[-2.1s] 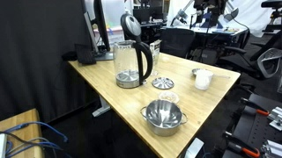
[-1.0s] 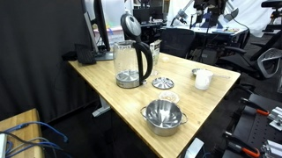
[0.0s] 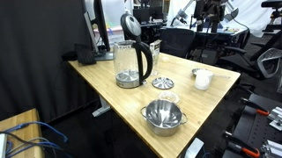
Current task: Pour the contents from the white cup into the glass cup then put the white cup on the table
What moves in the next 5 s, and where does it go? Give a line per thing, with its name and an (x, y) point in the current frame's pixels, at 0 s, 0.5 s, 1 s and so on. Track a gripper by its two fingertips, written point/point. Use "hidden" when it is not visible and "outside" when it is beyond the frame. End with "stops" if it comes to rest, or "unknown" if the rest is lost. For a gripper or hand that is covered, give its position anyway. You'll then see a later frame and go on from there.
gripper: (213, 32)/(200, 31) (220, 44)/(207, 46) (227, 53)/(213, 56) (226, 58)/(211, 60) (224, 73)/(206, 75) (223, 73)/(206, 75) (219, 81)/(201, 82) (210, 82)/(193, 83) (211, 83)/(194, 84) (209, 79)/(192, 79) (211, 80)/(194, 80)

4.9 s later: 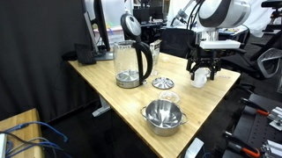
white plastic cup: (200, 78) (200, 78) (200, 78) (200, 78) (200, 78) (200, 78) (198, 77) (198, 77) (198, 77) (197, 69) (188, 52)
gripper: (211, 80)/(194, 80) (210, 79)/(194, 81) (210, 77)/(193, 79) (211, 77)/(194, 79) (211, 78)/(194, 81) (209, 80)/(194, 82) (204, 83)/(199, 84) (202, 84)/(201, 84) (205, 85)/(204, 85) (206, 73)/(204, 73) (199, 53)/(198, 53)

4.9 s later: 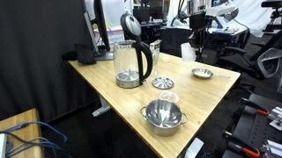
white plastic cup: (189, 52) (187, 50) (186, 49) (181, 48) (175, 46) (172, 44) (170, 43) (170, 43) (170, 43) (168, 43) (164, 43)
black and silver kettle lid: (131, 26) (131, 26) (131, 26) (131, 26) (131, 26) (131, 26) (131, 26) (131, 26) (130, 27) (127, 33) (126, 36)
gripper: (199, 55)/(198, 55) (198, 49)/(197, 49) (198, 49)/(197, 49) (191, 45)/(191, 46) (188, 46)/(188, 47) (180, 39)/(180, 40) (180, 39)/(180, 40) (179, 39)/(179, 40) (179, 37)/(179, 38) (175, 37)/(175, 38) (171, 36)/(172, 37)

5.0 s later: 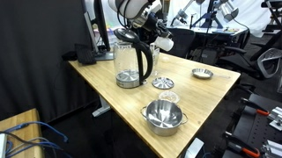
white plastic cup: (164, 43) (164, 45) (163, 42) (162, 40) (161, 39) (162, 37) (162, 36) (162, 34) (161, 33) stops
black and silver kettle lid: (126, 36) (126, 37) (126, 38) (126, 40) (126, 42) hidden hidden hidden hidden hidden hidden
gripper: (171, 36)/(172, 37) (170, 39)/(170, 40) (168, 34)/(169, 35) (166, 32)/(167, 33) (165, 31)/(166, 31) (165, 29)/(166, 30) (166, 27)/(166, 28) (165, 26)/(166, 27) (164, 25)/(165, 26) stops

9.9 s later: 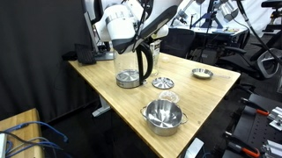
white plastic cup: (160, 31) (161, 35) (163, 42) (163, 50) (161, 51) (161, 52) (168, 55) (176, 62) (178, 63) (177, 69) (176, 71)
gripper: (162, 22)/(163, 23) (164, 26)/(165, 27) (167, 33)/(168, 34) (169, 43)/(169, 44) (167, 52)/(167, 53) (168, 48)/(167, 49) (175, 52)/(175, 53) (187, 63)/(186, 64) (188, 62)/(187, 62) (186, 71)/(185, 71) (186, 70)/(183, 72)

